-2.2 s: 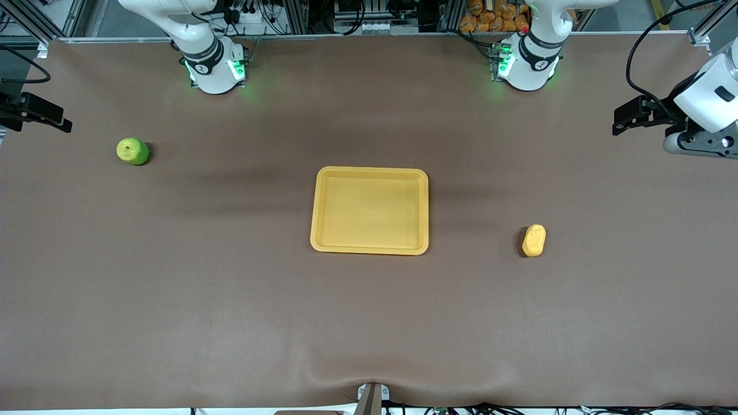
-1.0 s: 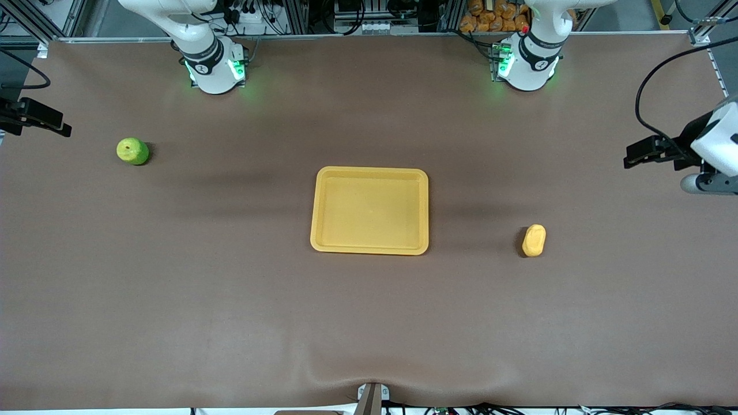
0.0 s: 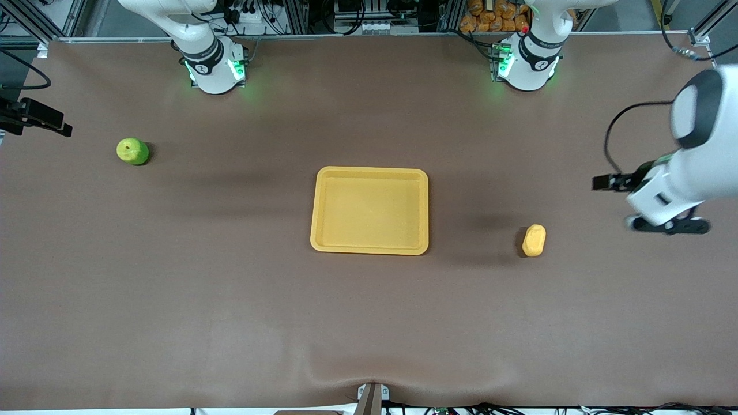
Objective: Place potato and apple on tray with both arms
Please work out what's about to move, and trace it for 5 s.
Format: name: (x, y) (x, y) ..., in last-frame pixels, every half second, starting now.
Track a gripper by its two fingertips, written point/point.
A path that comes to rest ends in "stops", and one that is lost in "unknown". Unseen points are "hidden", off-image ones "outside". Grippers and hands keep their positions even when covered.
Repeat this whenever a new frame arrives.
yellow potato: (534, 240) (534, 240) (534, 240) (534, 240) (534, 240) (534, 240) (532, 240) (531, 241) (524, 255) (498, 254) (451, 230)
robot's left gripper: (601, 190)/(644, 191) (555, 222)/(594, 219) (518, 247)/(553, 250) (529, 253)/(561, 260) (519, 242)/(550, 251) (521, 239)/(551, 249) (524, 242)/(544, 247) (523, 244)/(541, 247) (518, 260)/(536, 259) (493, 261)/(511, 257) (439, 240)/(457, 234)
robot's right gripper: (24, 131)/(69, 132) (30, 138)/(75, 139) (21, 137)/(68, 138) (21, 137)/(68, 138) (22, 137)/(68, 138) (23, 138)/(69, 139) (23, 138)/(70, 139) (25, 139)/(71, 140) (29, 145)/(74, 147) stops

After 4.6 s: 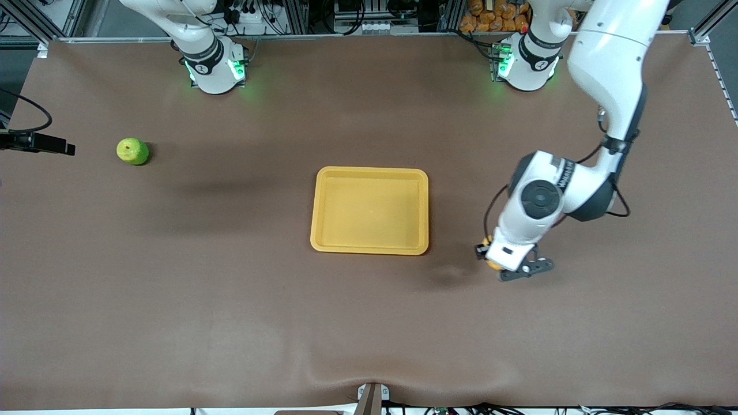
green apple: (133, 151) (133, 151) (133, 151) (133, 151) (133, 151) (133, 151) (131, 153) (126, 158) (122, 162) (154, 172) (217, 173)
yellow potato: (495, 254) (446, 227) (419, 212) hidden hidden hidden (414, 214) stops
robot's left gripper: (489, 259)/(507, 254) (433, 237)/(450, 231) (393, 211)/(411, 206) (400, 213)/(417, 211) (402, 213)/(419, 213) (398, 213)/(423, 212) (409, 224)/(442, 220) (476, 227)/(514, 221) (547, 206)/(590, 199) (597, 173)/(645, 169) (621, 151)/(671, 152)
robot's right gripper: (31, 147)/(72, 150) (31, 145)/(70, 151) (48, 146)/(82, 152) (68, 144)/(97, 146) (89, 148)/(116, 151) (105, 151)/(131, 154) (123, 152)/(147, 155) (119, 152)/(141, 152) (110, 165)/(134, 163) (139, 176)/(164, 177) (206, 175)/(231, 181)

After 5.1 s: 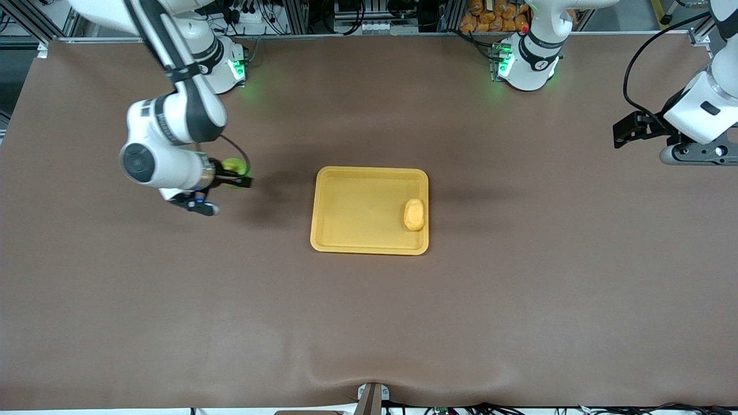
green apple: (234, 172) (283, 185) (317, 198) (329, 205) stops
robot's right gripper: (223, 173)/(247, 181) (281, 178)/(303, 190) (310, 199)/(330, 214) (320, 202)/(339, 218) (322, 202)/(343, 220) (313, 200)/(336, 219) (278, 199)/(303, 221) (219, 186)/(246, 212) (125, 175)/(159, 194) (64, 150)/(104, 163) (20, 137)/(64, 147)

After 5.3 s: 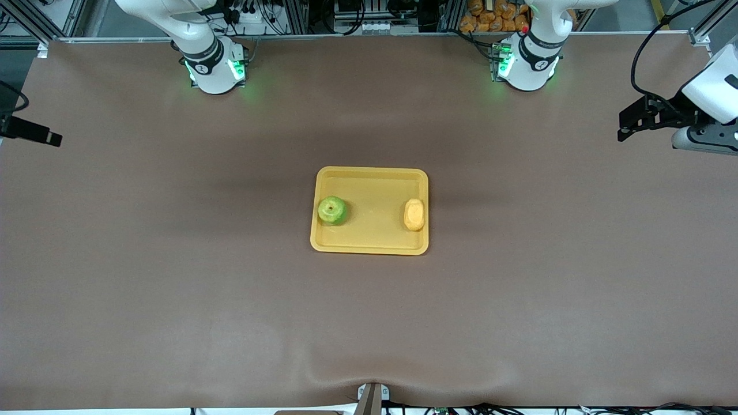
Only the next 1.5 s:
robot's right gripper: (14, 130)/(59, 140) (11, 115)/(52, 123) (14, 114)/(54, 122) (12, 120)/(54, 127)

